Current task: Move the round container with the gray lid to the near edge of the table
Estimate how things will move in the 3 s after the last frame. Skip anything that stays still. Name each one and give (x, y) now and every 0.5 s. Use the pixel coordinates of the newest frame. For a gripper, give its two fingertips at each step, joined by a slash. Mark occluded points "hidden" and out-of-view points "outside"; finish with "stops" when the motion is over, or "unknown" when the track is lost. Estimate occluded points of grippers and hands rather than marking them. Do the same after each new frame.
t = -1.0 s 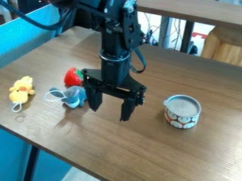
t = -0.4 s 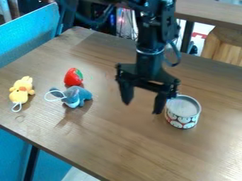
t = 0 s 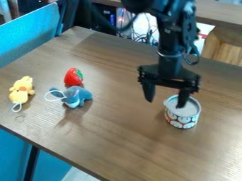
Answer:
round patterned container with gray lid: (183, 112) (186, 111) (187, 121) (178, 143) (166, 163) (162, 161) (162, 161)
black robot gripper: (150, 102)/(179, 108) (162, 107)/(189, 112) (160, 118)/(187, 125) (144, 139)/(174, 149) (129, 157)/(160, 170) (118, 120)/(148, 132) (93, 73)/(119, 83)

